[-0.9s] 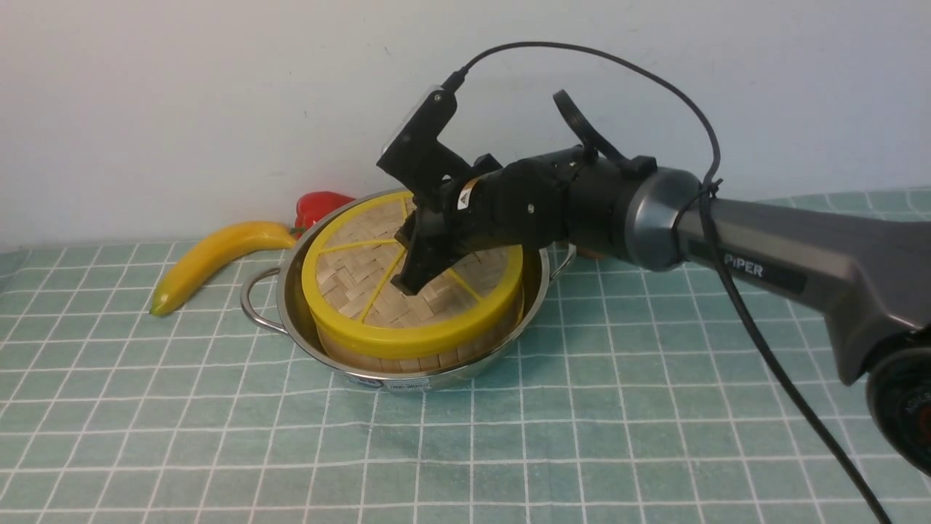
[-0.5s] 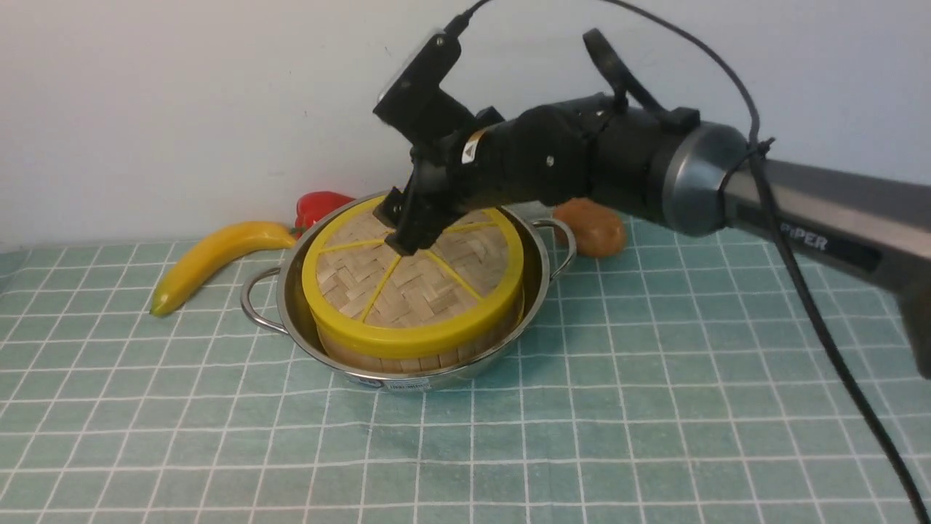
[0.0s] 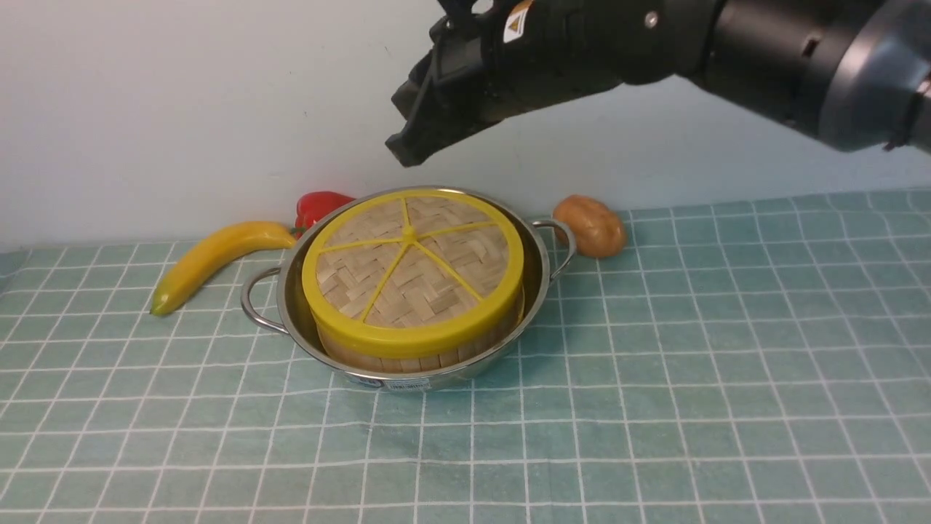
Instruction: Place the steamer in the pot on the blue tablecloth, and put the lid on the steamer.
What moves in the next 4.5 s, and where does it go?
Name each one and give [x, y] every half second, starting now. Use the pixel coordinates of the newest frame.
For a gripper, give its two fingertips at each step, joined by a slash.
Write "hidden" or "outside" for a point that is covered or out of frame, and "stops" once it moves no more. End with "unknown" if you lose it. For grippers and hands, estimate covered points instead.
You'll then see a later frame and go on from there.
robot's right gripper: [409, 101]/[410, 101] [416, 68]/[418, 67] [714, 139]/[718, 137] outside outside outside outside stops

